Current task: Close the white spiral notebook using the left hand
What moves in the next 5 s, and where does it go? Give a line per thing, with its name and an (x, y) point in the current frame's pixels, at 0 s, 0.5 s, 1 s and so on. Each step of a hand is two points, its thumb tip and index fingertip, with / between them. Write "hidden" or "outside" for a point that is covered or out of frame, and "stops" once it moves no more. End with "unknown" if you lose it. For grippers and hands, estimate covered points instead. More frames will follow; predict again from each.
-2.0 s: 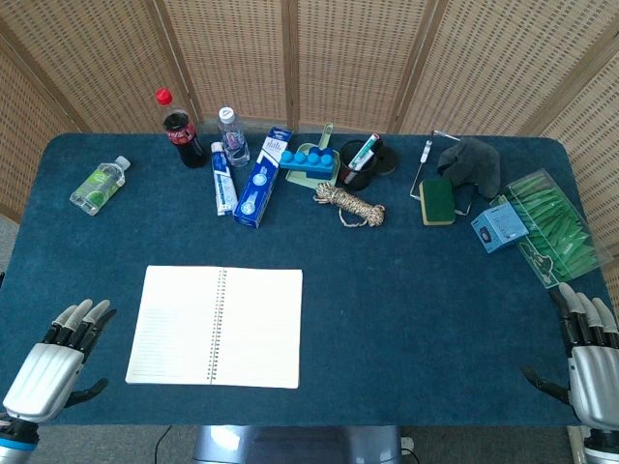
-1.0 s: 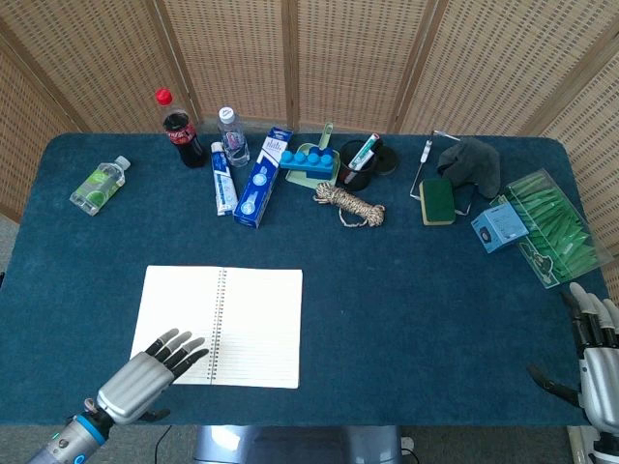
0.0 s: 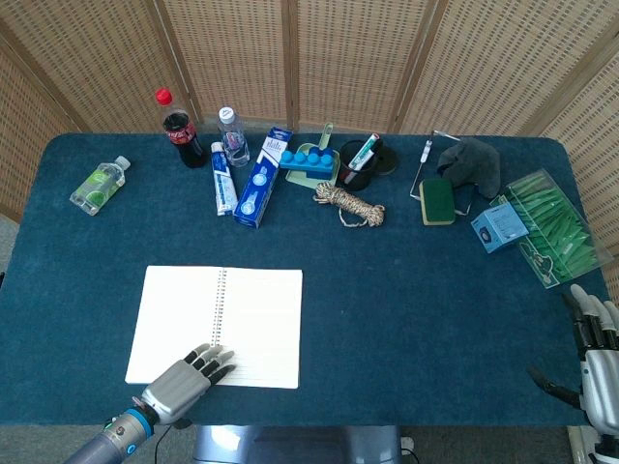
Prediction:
white spiral notebook: (217, 326) (195, 338) (150, 346) (147, 348) (147, 348) (147, 353) (148, 361) stops
left robot hand: (191, 422)/(235, 366) (162, 441)/(207, 382) (123, 453)/(166, 389) (140, 441)/(181, 376) (164, 449)/(211, 388) (163, 460)/(212, 404) (156, 462)/(201, 422) (159, 462)/(206, 418) (179, 456)/(218, 417) (195, 445)/(228, 412) (198, 437)/(228, 418)
right robot hand: (530, 369)/(564, 294) (527, 371)/(559, 296) (525, 371)/(555, 296) (523, 372)/(551, 297) stops

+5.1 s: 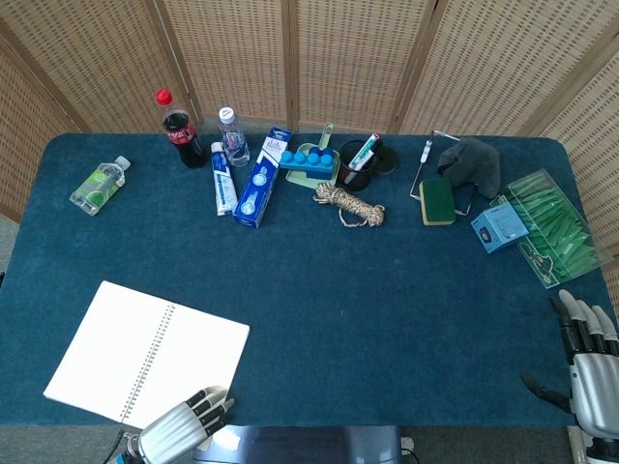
white spiral notebook: (149, 362) (150, 361) (145, 351) (127, 339) (109, 327) (90, 317) (72, 314) (70, 315) (67, 316) (71, 318) (78, 320)
left robot hand: (198, 435)/(227, 420) (196, 436)/(221, 419) (187, 422)/(207, 398) (158, 405)/(178, 372) (131, 380)/(146, 343) (104, 355)/(110, 316) (67, 345)/(67, 301) (56, 357)/(59, 307) (72, 357)/(83, 307) (84, 354)/(99, 306) (79, 360)/(87, 304)

